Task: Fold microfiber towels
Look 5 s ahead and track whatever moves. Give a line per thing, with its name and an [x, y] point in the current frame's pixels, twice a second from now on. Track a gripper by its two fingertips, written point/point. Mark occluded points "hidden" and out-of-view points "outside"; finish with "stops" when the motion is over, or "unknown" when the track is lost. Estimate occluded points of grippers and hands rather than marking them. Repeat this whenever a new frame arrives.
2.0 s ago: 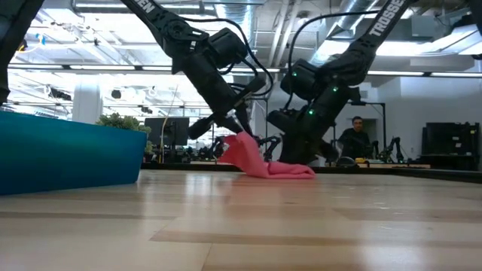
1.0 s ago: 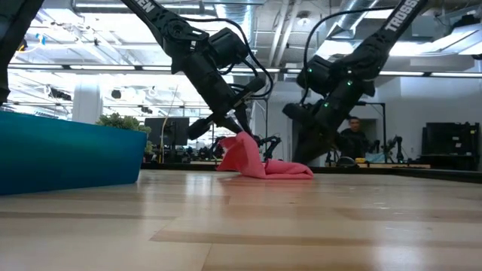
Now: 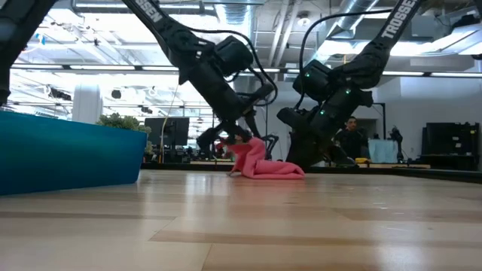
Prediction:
robot's left gripper: [263, 146]/[263, 146] [270, 146]/[272, 144] [273, 144]/[280, 137] [276, 147]/[284, 140] [233, 125]/[233, 125] [228, 134]/[228, 134] [229, 149]/[230, 148] [233, 175]/[242, 168] [231, 177]/[242, 167] [239, 156]/[246, 149] [277, 127]/[284, 119]
robot's right gripper: [285, 169]/[290, 173] [286, 170]/[291, 174] [284, 168]/[289, 171] [289, 144]/[293, 148] [276, 127]/[280, 132] [277, 152]/[282, 156] [291, 164]/[296, 167] stops

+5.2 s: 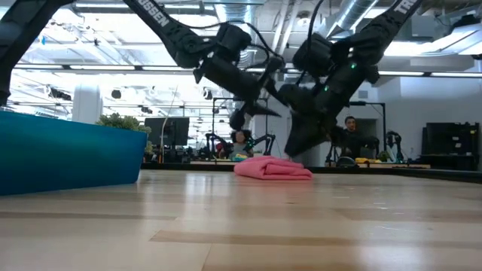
pink microfiber towel: [271, 169] [274, 169] [277, 169] [277, 169] [277, 169] [277, 169] [277, 169] [279, 169] [301, 172] [309, 173] [335, 174]
robot's left gripper: [282, 115]/[288, 107] [258, 132]/[266, 126] [256, 133]/[264, 128] [253, 141]/[266, 134] [257, 140]/[267, 136] [254, 160]/[264, 160] [245, 152]/[256, 148] [241, 115]/[252, 106] [250, 116]/[263, 104] [266, 159]/[284, 149] [289, 191]/[308, 185]
robot's right gripper: [287, 152]/[292, 156] [278, 147]/[283, 152] [299, 159]/[305, 162] [309, 141]/[315, 143] [308, 132]/[313, 135] [307, 131]/[312, 134] [295, 129]/[300, 133] [293, 178]/[298, 180] [336, 174]/[338, 175] [365, 142]/[367, 145] [374, 147]/[377, 150]

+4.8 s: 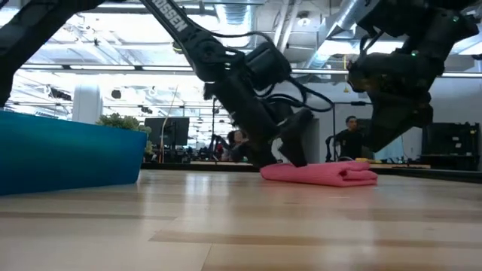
pink microfiber towel: [320, 174] [357, 173] [304, 163] [167, 108] [102, 98] [36, 89] [34, 108] [34, 113] stops
robot's left gripper: [281, 181]/[301, 176] [321, 199]/[324, 198] [279, 157]/[279, 157] [180, 80]/[180, 80] outside [35, 74]/[33, 73] [54, 107]/[37, 97] [85, 70]/[62, 43] [28, 89]/[18, 82] [79, 90]/[72, 79] [270, 50]/[278, 24]
robot's right gripper: [370, 147]/[373, 150] [390, 150]/[393, 153] [407, 118]/[410, 121] [400, 108]/[402, 110] [397, 108]/[400, 111] [398, 109]/[401, 111] [401, 110]/[404, 113] [401, 110]/[404, 113] [402, 111]/[405, 113] [459, 124]/[461, 127] [474, 116]/[480, 126]

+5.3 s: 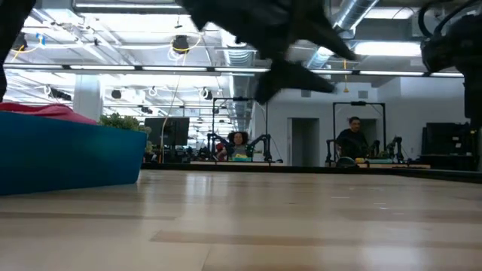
teal microfiber towel: hidden hidden hidden hidden [453, 187] [410, 154] [380, 143] [349, 149] [295, 138] [252, 124] [236, 120]
robot's left gripper: [336, 87]/[354, 57] outside [469, 176]/outside [457, 252]/outside [422, 226]/[422, 226] [284, 38]/[284, 38] [227, 4]/[227, 4] outside [237, 1]/[237, 1] outside outside
robot's right gripper: [475, 116]/[480, 125] [463, 114]/[473, 123] [454, 109]/[462, 119] [451, 109]/[458, 117] [448, 105]/[455, 115] [400, 72]/[398, 88] [355, 79]/[345, 92] [341, 143]/[334, 151] [301, 101]/[301, 102] outside outside

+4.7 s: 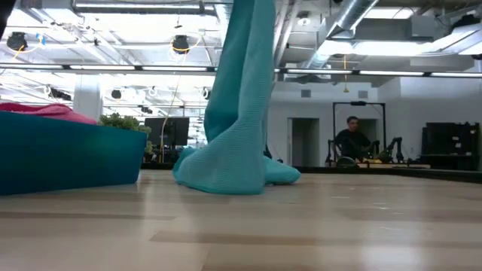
teal microfiber towel: [238, 120] [235, 120] [234, 120] [232, 120] [236, 118] [263, 101] [280, 96] [277, 84] [277, 98] [297, 134] [293, 149]
robot's left gripper: outside outside outside outside outside outside [233, 38]/[233, 38] [239, 7]/[239, 7] [226, 26]/[226, 26] [200, 86]/[200, 86] [209, 109]/[209, 109]
robot's right gripper: outside outside/[276, 12] [282, 116]/[278, 124] [271, 165]/[271, 170] [285, 175]/[285, 175] [324, 74]/[324, 74] [335, 49]/[335, 49] [336, 20]/[336, 20] [356, 53]/[356, 53] [407, 82]/[407, 82] [357, 115]/[357, 115]

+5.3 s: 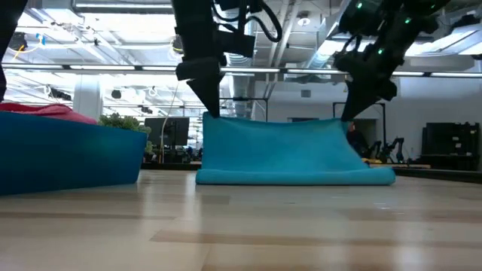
teal microfiber towel: [287, 155] [283, 152] [285, 160] [288, 169] [292, 175] stops
robot's left gripper: [216, 116]/[216, 116] [204, 109]/[204, 109] [211, 125]/[211, 125] [215, 134]/[215, 135] [213, 125]/[217, 129] [272, 99]/[282, 92] [254, 133]/[261, 128] [230, 136]/[228, 137] [218, 145]/[213, 155] [208, 178]/[204, 194] [202, 185]/[200, 194]
robot's right gripper: [345, 120]/[345, 120] [343, 122]/[343, 122] [342, 140]/[342, 140] [336, 151]/[337, 151] [329, 132]/[335, 135] [359, 128]/[368, 139] [376, 136]/[376, 143] [388, 136]/[373, 136] [393, 178]/[375, 170] [394, 187]/[378, 179] [394, 187]/[381, 181]

